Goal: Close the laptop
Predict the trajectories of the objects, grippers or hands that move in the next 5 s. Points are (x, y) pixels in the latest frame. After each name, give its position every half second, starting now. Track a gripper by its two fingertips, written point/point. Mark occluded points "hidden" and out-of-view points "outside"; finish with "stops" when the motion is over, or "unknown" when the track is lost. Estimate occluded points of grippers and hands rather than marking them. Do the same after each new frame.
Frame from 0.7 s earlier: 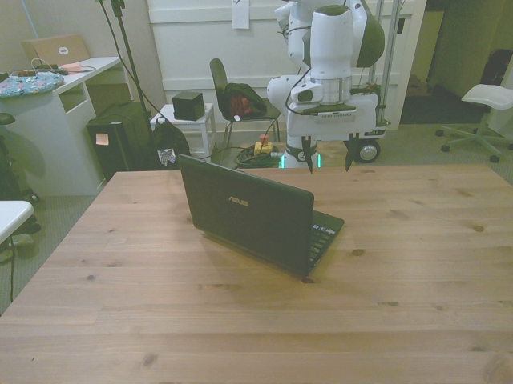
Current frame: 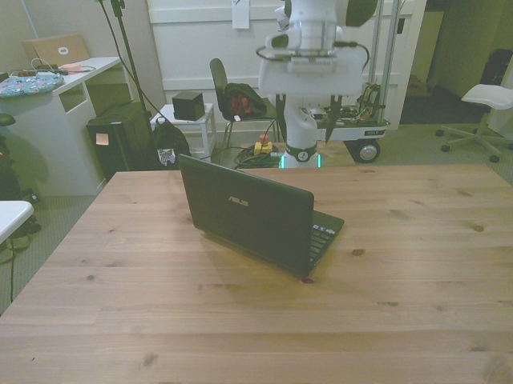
black ASUS laptop: (256, 218) (256, 218) (256, 218) (256, 218) (256, 218) (256, 218) (257, 217) (258, 216) (259, 215) (266, 214) (271, 217)
gripper: (287, 141)/(325, 141) (217, 103)/(259, 108) (163, 131)/(200, 139) (161, 184)/(198, 192) (205, 214)/(242, 222) (200, 208)/(224, 214) (206, 210)/(217, 213) (225, 206)/(226, 206) (254, 198)/(254, 198) (284, 199)/(284, 199) (314, 201)/(314, 201)

